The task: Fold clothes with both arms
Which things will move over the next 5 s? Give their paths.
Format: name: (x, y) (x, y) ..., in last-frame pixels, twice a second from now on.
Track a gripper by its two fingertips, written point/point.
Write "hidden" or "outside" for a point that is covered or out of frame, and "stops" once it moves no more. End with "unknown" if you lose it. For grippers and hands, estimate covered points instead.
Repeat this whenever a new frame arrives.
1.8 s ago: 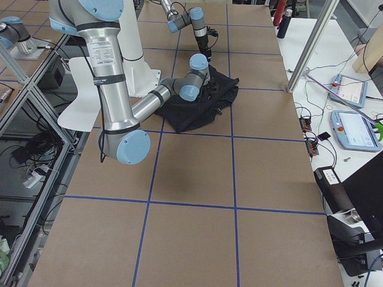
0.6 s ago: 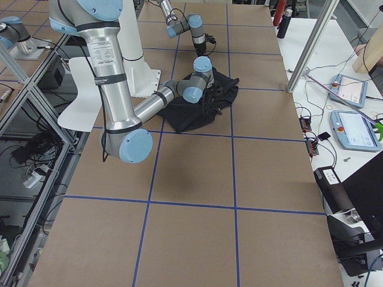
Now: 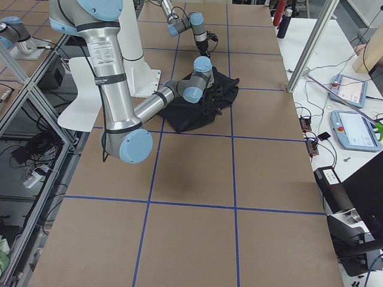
black t-shirt: (197, 99) (207, 92) (218, 88) (224, 88) stops
robot's left gripper: (207, 65)/(207, 65) (225, 57)/(225, 57) (250, 61)/(250, 61) (263, 63)/(264, 64) (258, 55)/(261, 58) (247, 47)/(251, 51) (241, 45)/(244, 48) stops
robot's right gripper: (216, 95)/(205, 105) (216, 95)/(205, 105) (216, 95)/(205, 105) (215, 95)/(205, 105) (208, 89)/(199, 99) (189, 86)/(184, 95) (180, 88)/(181, 94) (178, 91)/(180, 94) (180, 94)/(182, 97) (181, 93)/(184, 96) (184, 94)/(185, 96)

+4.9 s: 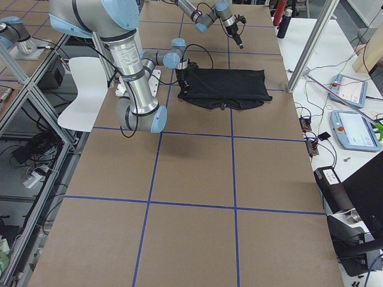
robot's right gripper: (183, 94)/(185, 96) (186, 95)/(186, 95) (184, 99)/(184, 99) (176, 106)/(176, 106) (179, 102)/(179, 103) (181, 96)/(177, 104) (186, 96)/(177, 104) (187, 97)/(178, 103) (187, 98)/(178, 105) (186, 100)/(177, 107) (185, 101)/(177, 107)

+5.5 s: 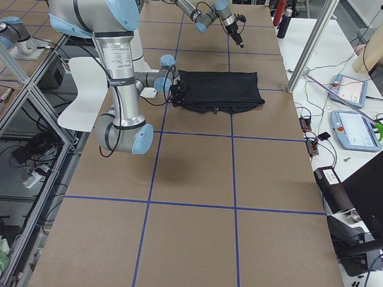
robot's left gripper: (238, 45)/(242, 48) (237, 46)/(241, 48) (217, 51)/(221, 50) (193, 60)/(199, 58) (182, 64)/(187, 63) (176, 68)/(181, 68) (175, 69)/(180, 69) (174, 70)/(178, 70) stops

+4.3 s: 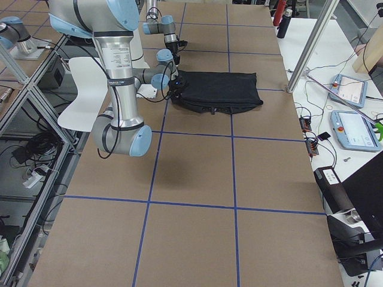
black t-shirt: (215, 92) (214, 91) (213, 90) (213, 89) (216, 88) (222, 88) (226, 90) (230, 91) stops
robot's left gripper: (175, 71)/(177, 71) (175, 71)/(175, 71) (173, 67)/(174, 67) (173, 55)/(173, 54) (191, 47)/(191, 47) (212, 49)/(213, 49) (226, 53)/(226, 53) (247, 59)/(251, 58) (252, 53)/(259, 51) (244, 42)/(247, 42) (238, 34)/(240, 35)
robot's right gripper: (180, 98)/(180, 99) (180, 98)/(180, 98) (180, 96)/(180, 96) (177, 88)/(177, 88) (193, 81)/(192, 81) (210, 82)/(209, 83) (224, 87)/(223, 88) (251, 91)/(246, 95) (262, 87)/(253, 97) (243, 79)/(235, 88) (218, 82)/(218, 82)

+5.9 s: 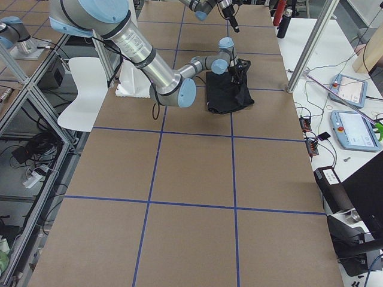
robot's right gripper: (239, 85)/(239, 85) (256, 80)/(256, 80) (247, 82)/(247, 82) (230, 89)/(230, 89) (239, 94)/(239, 94) (255, 98)/(255, 98) (249, 86)/(249, 86) (230, 85)/(230, 85) (231, 84)/(231, 84) (236, 84)/(236, 84) (249, 79)/(249, 79)

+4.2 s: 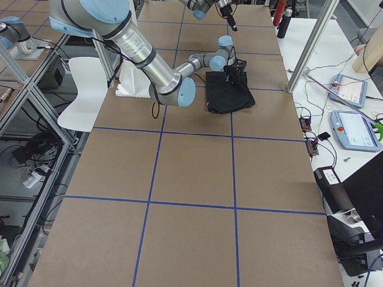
robot's left gripper: (234, 31)/(236, 32) (234, 31)/(235, 32) (234, 31)/(235, 32) (233, 31)/(234, 31) (233, 30)/(234, 32) (233, 23)/(231, 25) (231, 7)/(227, 11) outside/(222, 1) outside outside outside
robot's right gripper: (232, 85)/(232, 85) (241, 83)/(241, 83) (252, 76)/(252, 76) (253, 67)/(253, 67) (243, 71)/(243, 71) (240, 91)/(238, 97) (241, 124)/(239, 135) (230, 168)/(231, 187) (217, 187)/(221, 210) (215, 189)/(218, 212) (223, 177)/(228, 199)

